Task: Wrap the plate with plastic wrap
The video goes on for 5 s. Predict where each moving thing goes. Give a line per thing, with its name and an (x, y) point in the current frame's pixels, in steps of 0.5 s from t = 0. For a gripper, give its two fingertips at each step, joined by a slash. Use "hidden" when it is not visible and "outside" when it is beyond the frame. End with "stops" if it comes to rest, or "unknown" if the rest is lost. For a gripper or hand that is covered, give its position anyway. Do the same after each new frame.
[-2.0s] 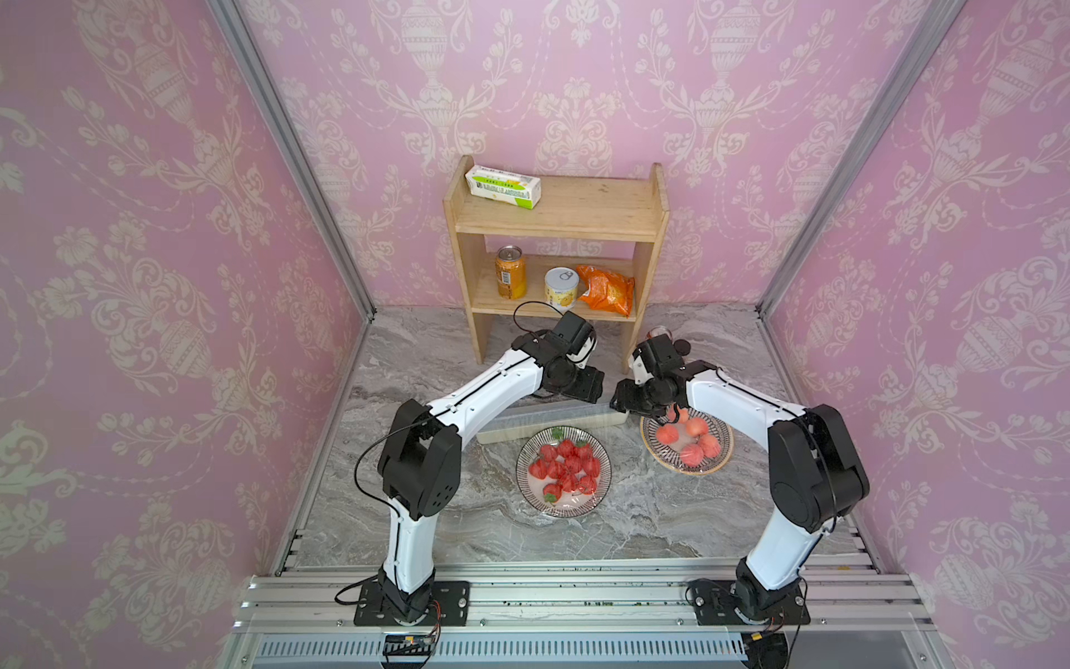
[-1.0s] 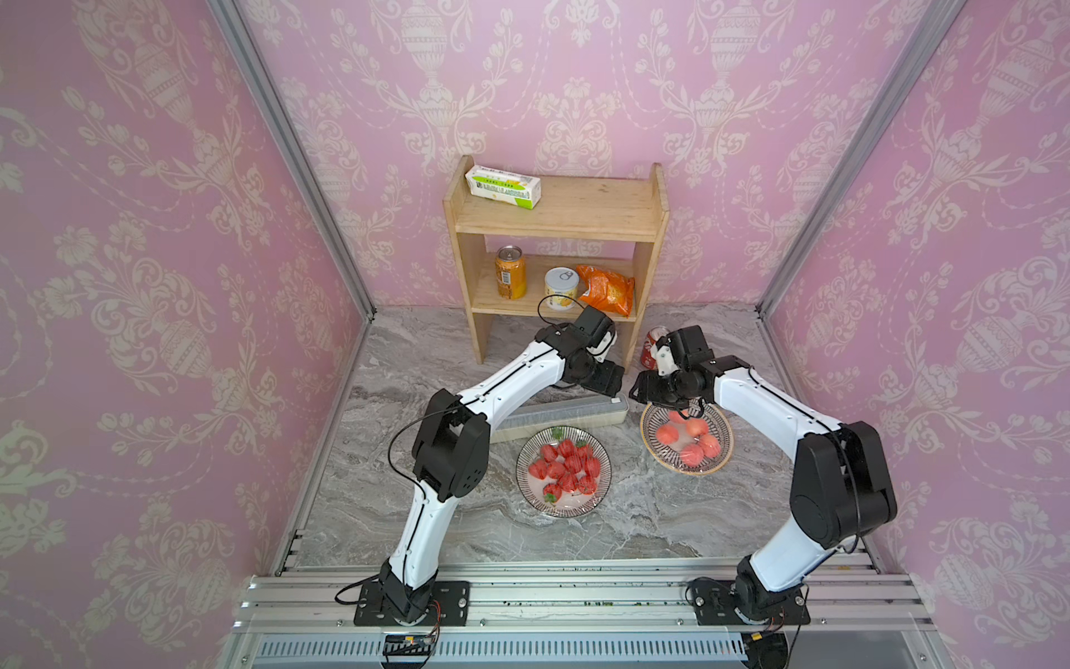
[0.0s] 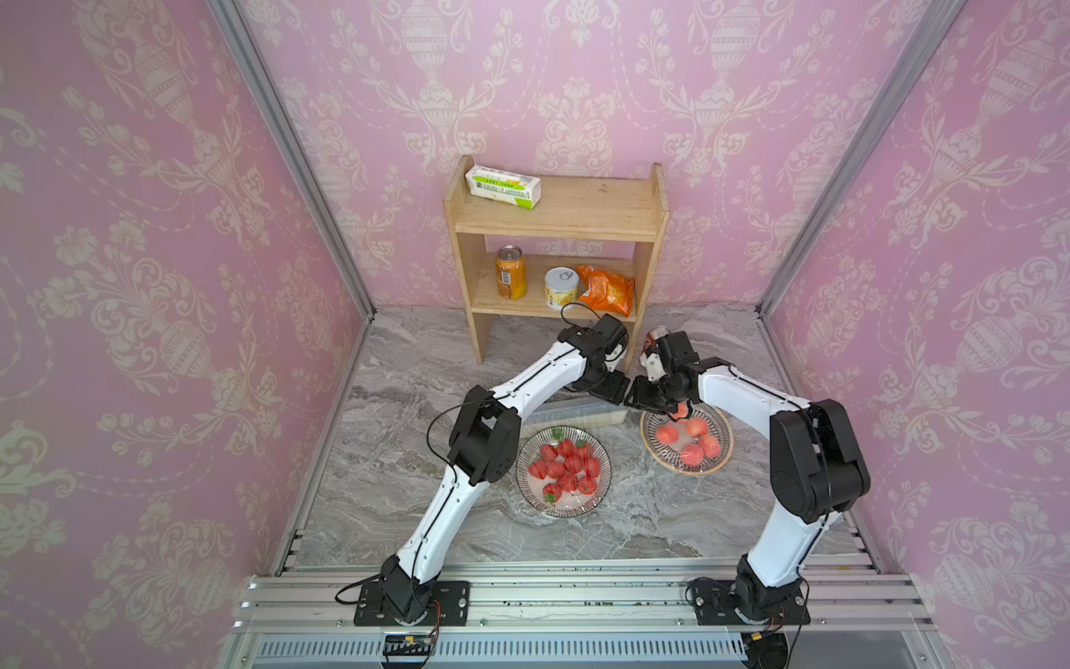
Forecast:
robot's left gripper: (594, 389)/(621, 400) (594, 389)/(620, 399) (579, 392)/(604, 401) (559, 397)/(585, 404) (543, 392)/(575, 395) (546, 390)/(578, 394) (556, 395)/(581, 401) (553, 398)/(576, 404) (550, 398)/(573, 405) (521, 404)/(545, 409) (480, 411)/(505, 413)

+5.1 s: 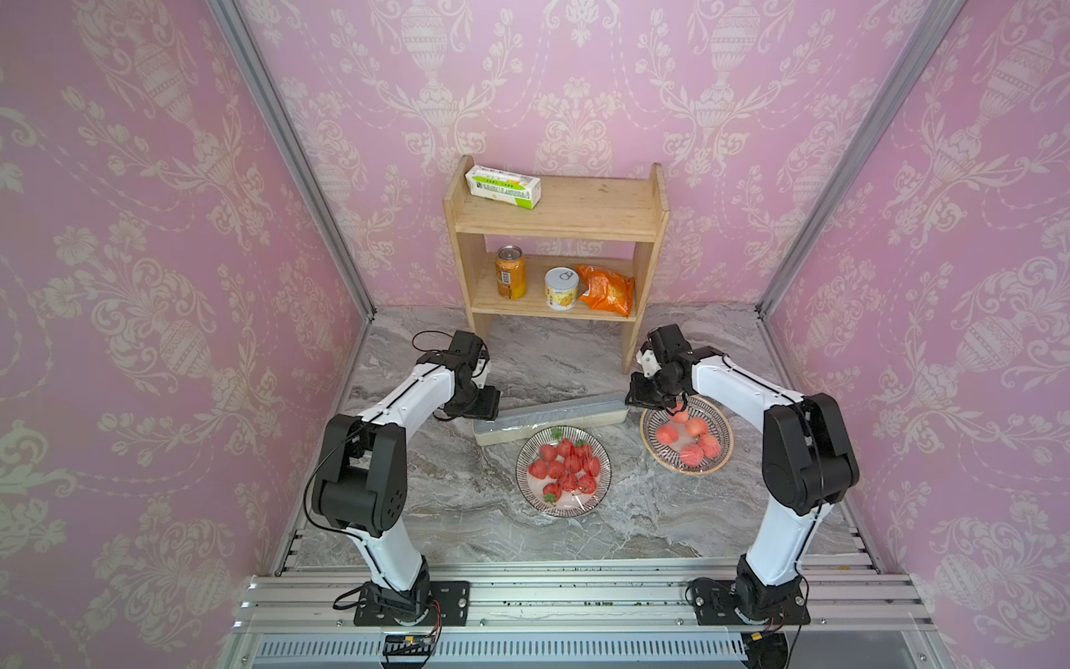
plastic wrap dispenser box: (550, 416) (553, 418) (552, 417) (550, 416) (548, 391) stops
robot's left gripper: (471, 413)/(496, 415) (440, 414)/(476, 413) (463, 452)/(497, 432) (496, 445)/(520, 420) (491, 412)/(517, 390) (506, 439)/(531, 419) (518, 461)/(542, 438) (524, 465)/(547, 442) (529, 464)/(550, 439) (520, 452)/(548, 433) (527, 430)/(555, 415)
robot's right gripper: (628, 402)/(638, 404) (629, 401)/(638, 403) (617, 384)/(642, 392) (587, 408)/(611, 417) (585, 383)/(609, 389) (559, 411)/(582, 413) (550, 416)/(574, 419) (563, 431)/(587, 435) (573, 437)/(596, 446) (592, 428)/(614, 435) (583, 436)/(604, 444)

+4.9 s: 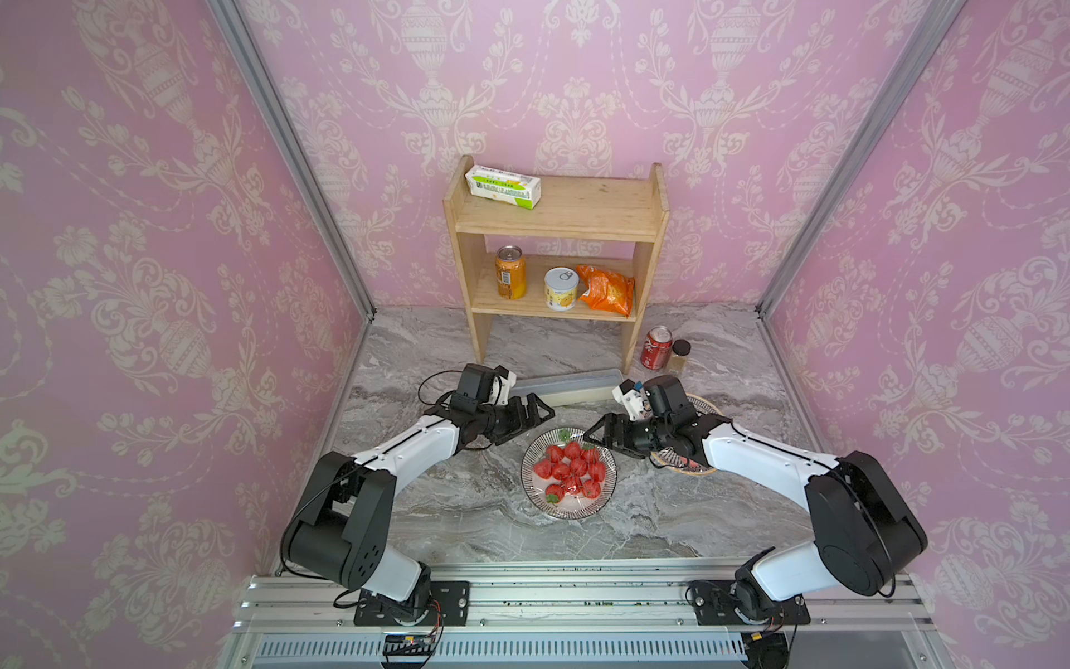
robot's left gripper: (525, 429)/(554, 414) (532, 432)/(559, 417) (538, 436)/(564, 422) (547, 439)/(572, 425) (530, 426)/(561, 417) (519, 469)/(549, 455) (533, 479)/(561, 460) (531, 462)/(561, 446) (544, 419)/(575, 413) (560, 416)/(588, 412) (562, 436)/(588, 431)
robot's right gripper: (584, 437)/(605, 444) (583, 438)/(605, 446) (584, 437)/(606, 444) (584, 438)/(607, 444) (573, 421)/(595, 424) (561, 427)/(583, 430) (566, 438)/(588, 441) (563, 422)/(586, 427) (605, 445)/(635, 451) (597, 493)/(628, 503) (580, 491)/(610, 503)

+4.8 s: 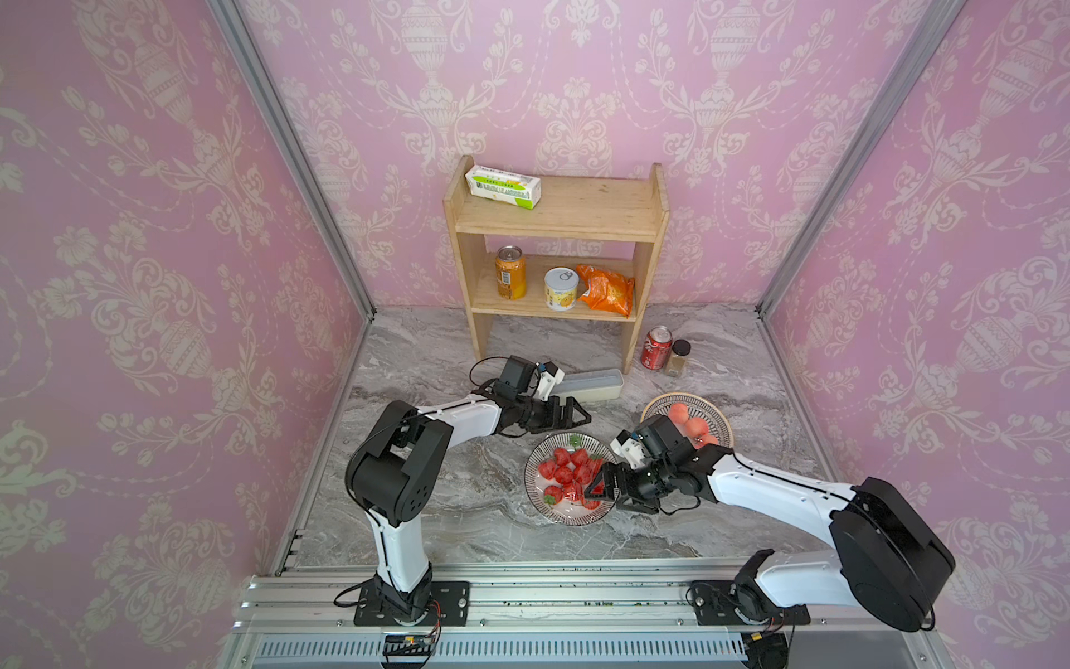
plate of strawberries: (570, 478) (569, 477) (572, 473) (572, 470) (570, 468) (569, 465) stops
robot's left gripper: (563, 424)/(590, 420) (559, 442)/(586, 437) (551, 445)/(578, 438) (532, 437)/(561, 427) (537, 445)/(568, 436) (523, 442)/(556, 433) (491, 418)/(524, 405) stops
robot's right gripper: (586, 495)/(616, 506) (576, 484)/(606, 497) (576, 451)/(607, 466) (591, 468)/(623, 482) (574, 464)/(607, 479) (581, 440)/(614, 453) (593, 475)/(625, 498) (547, 485)/(574, 518) (540, 482)/(561, 520) (546, 467)/(562, 505) (563, 459)/(574, 496)

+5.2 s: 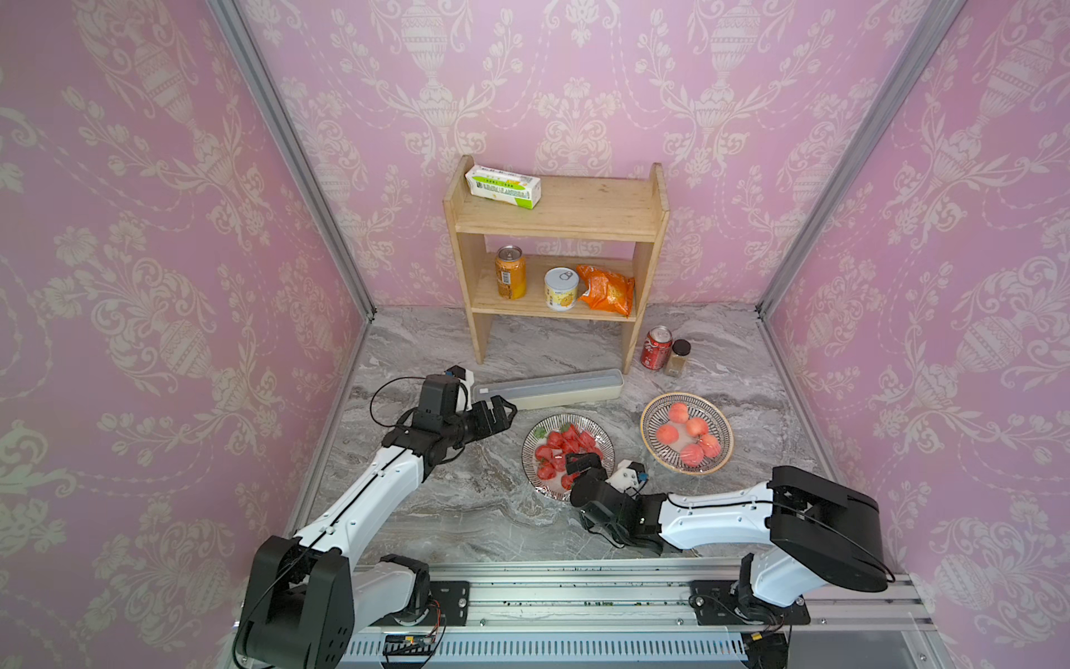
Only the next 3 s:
robot's left gripper: (483, 423)/(516, 410) (459, 415)/(493, 399) (398, 394)/(439, 377) (379, 414)/(422, 401) (392, 421)/(433, 411) (413, 410)/(452, 406) (413, 402)/(452, 399)
robot's right gripper: (569, 456)/(579, 493) (603, 448)/(621, 488) (731, 395)/(773, 423) (727, 412)/(769, 431) (720, 404)/(762, 416) (704, 401)/(744, 410) (689, 391)/(730, 397)

